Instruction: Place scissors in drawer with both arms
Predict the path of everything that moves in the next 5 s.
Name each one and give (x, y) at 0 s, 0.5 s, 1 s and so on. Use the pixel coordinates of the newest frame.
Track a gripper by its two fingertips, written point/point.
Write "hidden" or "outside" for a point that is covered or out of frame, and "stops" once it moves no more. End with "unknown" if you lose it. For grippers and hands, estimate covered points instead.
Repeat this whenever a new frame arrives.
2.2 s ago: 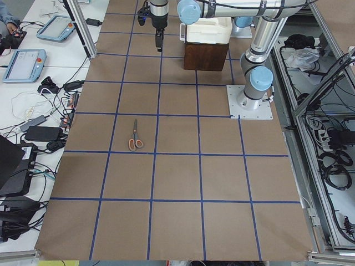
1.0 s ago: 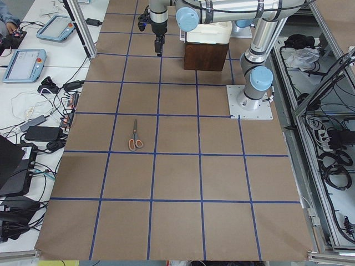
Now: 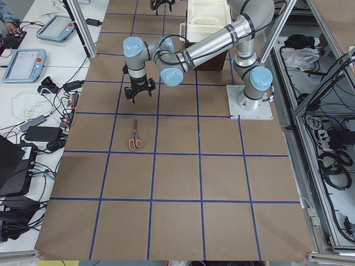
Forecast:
orange-handled scissors: (135, 137) (135, 137) (135, 137) (135, 137) (135, 137) (134, 137) (133, 137) (132, 133) (130, 121) (128, 110) (130, 94)
robot's left gripper: (135, 102)/(150, 96) (124, 120)/(140, 120) (124, 131)/(139, 132) (125, 134)/(140, 135) (126, 135)/(141, 136) (128, 135)/(140, 136) (131, 136)/(137, 137) (131, 135)/(137, 135) (127, 127)/(133, 128) (126, 118)/(132, 119) (128, 93)/(134, 94)
robot's right gripper: (158, 17)/(171, 13) (161, 27)/(174, 24) (164, 31)/(177, 27) (169, 33)/(181, 29) (172, 34)/(184, 30) (173, 36)/(185, 32) (173, 37)/(185, 33) (174, 39)/(185, 34) (174, 40)/(185, 35) (174, 41)/(185, 36) (171, 42)/(183, 38)

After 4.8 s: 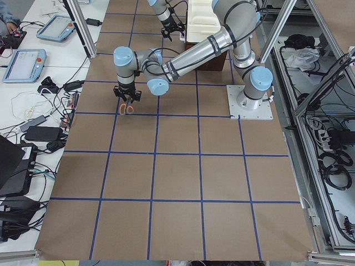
orange-handled scissors: (127, 103) (136, 77) (144, 69) (146, 68) (146, 68) (147, 69) (147, 69) (148, 69) (148, 69) (148, 69) (149, 66)
wooden drawer with white handle: (196, 36) (195, 36) (191, 36) (186, 36) (181, 36) (176, 36) (171, 36) stops
robot's left gripper: (126, 102)/(132, 103) (134, 77)/(140, 78) (143, 71)/(149, 72) (145, 70)/(151, 71) (145, 70)/(151, 71) (146, 71)/(152, 72) (146, 71)/(152, 72) (147, 71)/(152, 72) (147, 71)/(153, 72) (147, 72)/(153, 72) (147, 69)/(153, 69)
robot's right gripper: (173, 42)/(184, 37) (167, 43)/(178, 39) (162, 42)/(174, 39) (158, 41)/(170, 38) (153, 41)/(165, 37) (149, 40)/(161, 37) (147, 40)/(159, 37) (144, 40)/(156, 37) (142, 40)/(154, 36) (142, 31)/(155, 28) (142, 13)/(153, 9)

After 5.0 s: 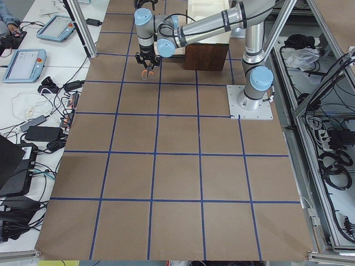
orange-handled scissors: (148, 68) (157, 49) (165, 35) (170, 33) (173, 32) (174, 33) (174, 35) (175, 36) (175, 38) stops
robot's left gripper: (147, 69)/(153, 70) (152, 53)/(158, 53) (165, 34)/(171, 34) (170, 33)/(175, 32) (170, 33)/(175, 33) (171, 35)/(176, 34) (172, 36)/(177, 36) (172, 38)/(177, 38) (172, 39)/(177, 39) (169, 38)/(180, 37) (166, 33)/(179, 33)
robot's right gripper: (142, 15)/(154, 11) outside outside outside outside outside outside outside outside stops

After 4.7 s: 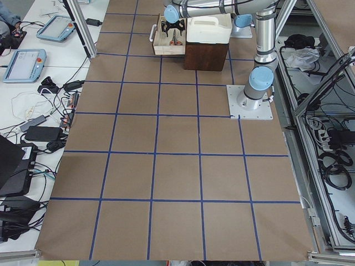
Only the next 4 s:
robot's left gripper: (168, 37)/(180, 36) (164, 32)/(177, 31) (156, 32)/(170, 30) (159, 32)/(170, 24) (171, 35)/(173, 25) (174, 40)/(173, 29) (174, 41)/(173, 30) stops

